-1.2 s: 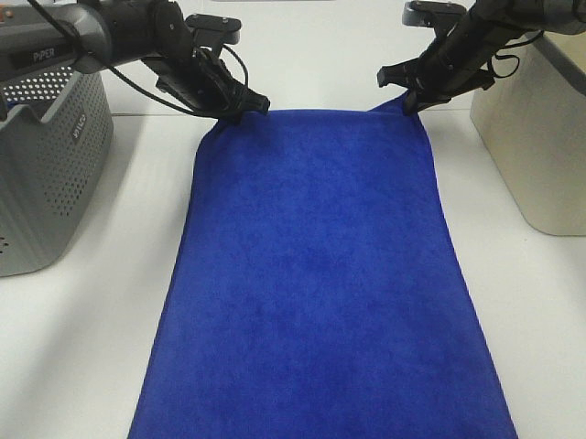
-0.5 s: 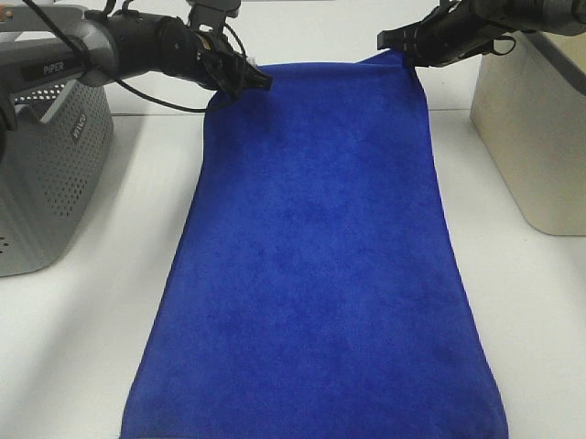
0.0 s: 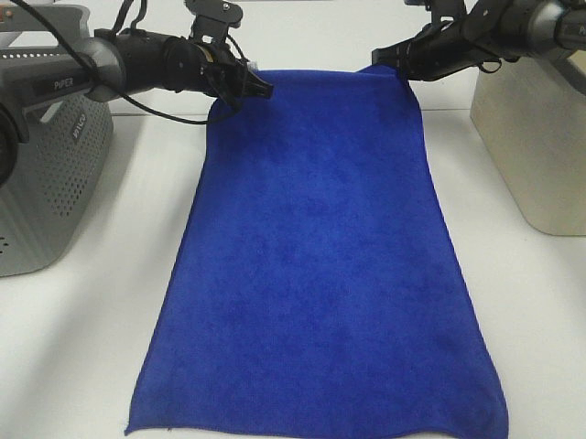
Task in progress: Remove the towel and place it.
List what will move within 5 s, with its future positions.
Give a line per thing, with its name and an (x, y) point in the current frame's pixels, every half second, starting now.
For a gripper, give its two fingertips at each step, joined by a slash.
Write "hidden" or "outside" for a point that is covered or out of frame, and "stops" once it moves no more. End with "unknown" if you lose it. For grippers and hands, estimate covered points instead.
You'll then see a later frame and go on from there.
left gripper: (243, 91)/(246, 90) (246, 101)/(250, 100) (240, 107)/(252, 106) (219, 94)/(248, 90) (162, 46)/(205, 47) (86, 3)/(146, 20) outside outside outside outside outside
right gripper: (396, 72)/(399, 74) (394, 84)/(398, 86) (390, 96)/(401, 98) (382, 92)/(411, 92) (400, 50)/(445, 50) (440, 9)/(495, 12) outside outside outside outside outside

